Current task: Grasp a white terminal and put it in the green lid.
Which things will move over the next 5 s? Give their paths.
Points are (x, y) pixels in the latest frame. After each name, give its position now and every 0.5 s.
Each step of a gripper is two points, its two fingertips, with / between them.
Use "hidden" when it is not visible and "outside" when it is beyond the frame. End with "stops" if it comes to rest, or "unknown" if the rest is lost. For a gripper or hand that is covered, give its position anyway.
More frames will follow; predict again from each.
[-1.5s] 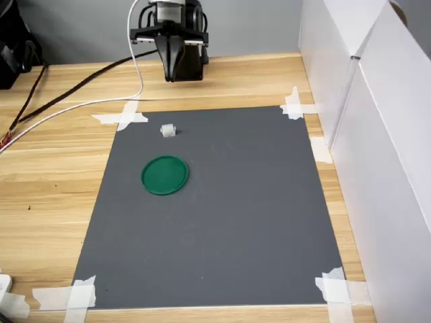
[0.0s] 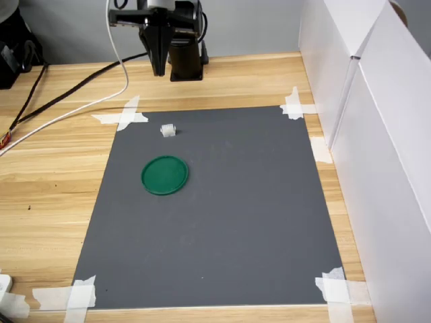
white terminal: (168, 130) (168, 130) (168, 130) (168, 130) (168, 130) (168, 130) (168, 130) (168, 130) (168, 130) (162, 130) (151, 129)
gripper: (163, 74)/(163, 74) (155, 94)/(155, 94) (181, 90)/(181, 90) (171, 96)/(163, 105) (176, 93)/(160, 112) (167, 99)/(159, 121) (171, 112)/(164, 135) (172, 118)/(167, 140) (172, 125)/(169, 138) (171, 128)/(169, 132) (159, 126)/(155, 130)

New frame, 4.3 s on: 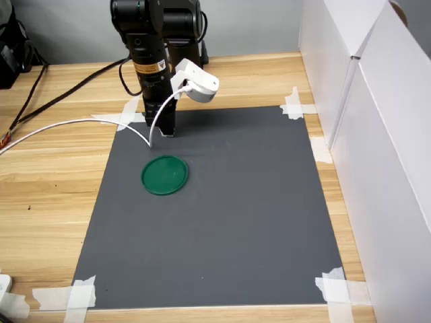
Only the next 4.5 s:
white terminal: (167, 131) (155, 129) (154, 146) (158, 162) (163, 169) (167, 172) stops
gripper: (170, 128)/(169, 132) (164, 130)/(162, 133) (153, 136)/(148, 139) (161, 159)/(157, 163) (164, 163)/(157, 170) (171, 156)/(150, 174) (154, 86)/(147, 87) outside (159, 24)/(159, 24) (173, 68)/(173, 68)

